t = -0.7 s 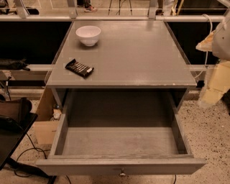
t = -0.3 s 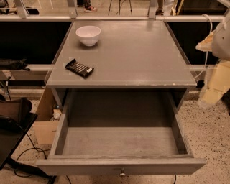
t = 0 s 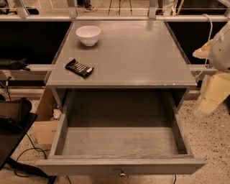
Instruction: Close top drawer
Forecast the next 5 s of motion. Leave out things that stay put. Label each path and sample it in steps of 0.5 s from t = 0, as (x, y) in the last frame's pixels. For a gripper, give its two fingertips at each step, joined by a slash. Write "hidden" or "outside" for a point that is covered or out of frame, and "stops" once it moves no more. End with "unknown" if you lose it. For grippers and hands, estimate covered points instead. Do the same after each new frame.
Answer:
gray wooden top drawer: (121, 132) (121, 132) (121, 132) (121, 132) (121, 132) (121, 132) (121, 132) (121, 131) (121, 129) (121, 124) (120, 119)
robot gripper with yellow fingers: (193, 54)/(198, 114) (180, 95)/(179, 127) (162, 130)/(160, 144) (145, 163)/(145, 167) outside outside outside (144, 176)/(143, 181) (143, 172)/(142, 177) (142, 166)/(141, 171) (141, 158)/(140, 162)

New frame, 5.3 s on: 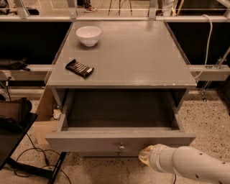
gray wooden top drawer: (120, 115) (120, 113) (120, 110) (120, 107) (120, 104) (120, 103) (120, 102) (120, 101) (120, 101) (120, 99) (120, 96)
robot gripper with yellow fingers: (139, 153)/(139, 157) (139, 151)/(139, 155) (138, 146)/(137, 149) (138, 140)/(137, 144) (137, 135)/(136, 138) (136, 129)/(135, 132) (136, 127)/(135, 130) (137, 126)/(135, 130) (138, 125)/(133, 137) (140, 120)/(133, 142) (143, 115)/(133, 148)

